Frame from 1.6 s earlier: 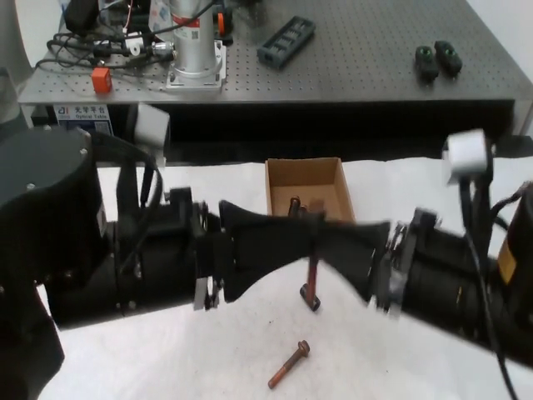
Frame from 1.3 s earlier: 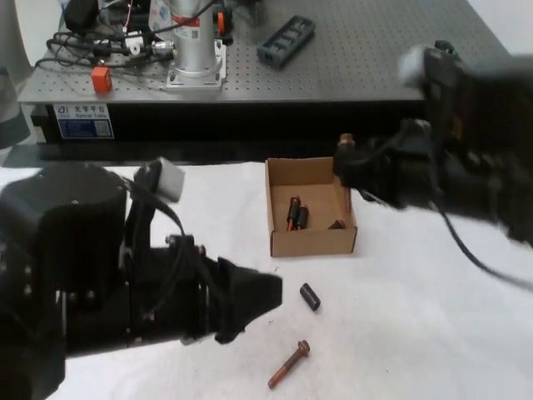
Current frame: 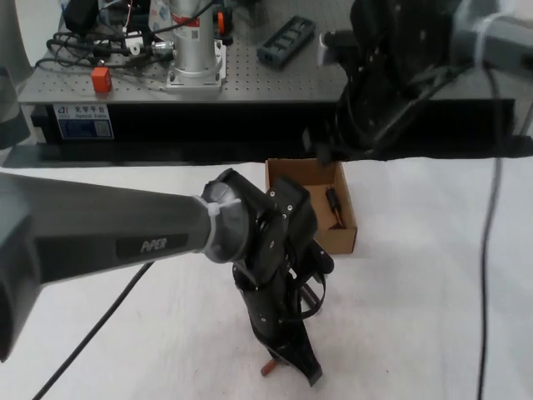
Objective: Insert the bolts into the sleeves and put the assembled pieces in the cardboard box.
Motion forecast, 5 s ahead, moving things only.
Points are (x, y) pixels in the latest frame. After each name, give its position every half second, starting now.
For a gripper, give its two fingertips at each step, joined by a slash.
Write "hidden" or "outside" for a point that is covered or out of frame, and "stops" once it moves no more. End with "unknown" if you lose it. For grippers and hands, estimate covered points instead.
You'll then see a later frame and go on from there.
rusty bolt: (284, 355) (233, 351) (205, 292) (271, 242) (308, 217) (310, 213) (311, 210) (321, 205) (343, 200) (339, 159) (318, 211)
black sleeve: (310, 297) (310, 297) (310, 297) (361, 215) (331, 351) (325, 310) (318, 269) (322, 230) (343, 193) (337, 148) (315, 203)
left gripper: (316, 380)/(273, 353) (275, 374)/(231, 346) (243, 317)/(208, 278) (284, 229)/(278, 220) (319, 202)/(315, 197) (321, 201)/(316, 195) (322, 199)/(318, 193) (325, 203)/(320, 197) (328, 215)/(322, 207) (298, 227)/(292, 220) (217, 298)/(196, 272)
right gripper: (325, 159)/(306, 140) (311, 286)/(290, 269) (311, 306)/(284, 299) (358, 232)/(355, 219) (328, 380)/(328, 368) (319, 338)/(320, 327) (311, 295)/(313, 285) (314, 254)/(316, 245) (336, 215)/(337, 206) (333, 162)/(333, 153) (316, 208)/(301, 188)

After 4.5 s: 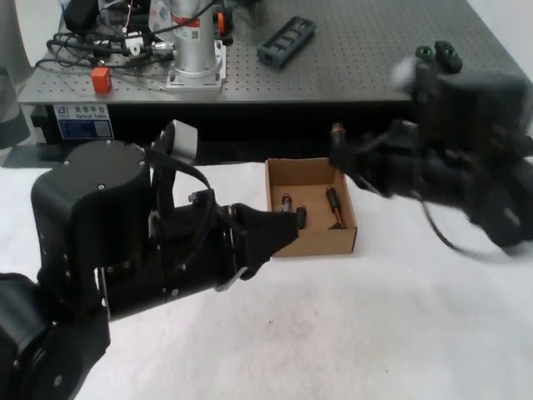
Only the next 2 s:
rusty bolt: (339, 159) (318, 211) (310, 222) stops
black sleeve: (337, 148) (315, 203) (311, 217) stops
left gripper: (298, 227)/(292, 220) (217, 298)/(196, 272) (153, 388)/(134, 348) (99, 385)/(94, 377) (96, 398)/(91, 389)
right gripper: (333, 162)/(333, 153) (316, 208)/(301, 188) (337, 148)/(325, 133) (408, 288)/(407, 278) (416, 380)/(420, 369)

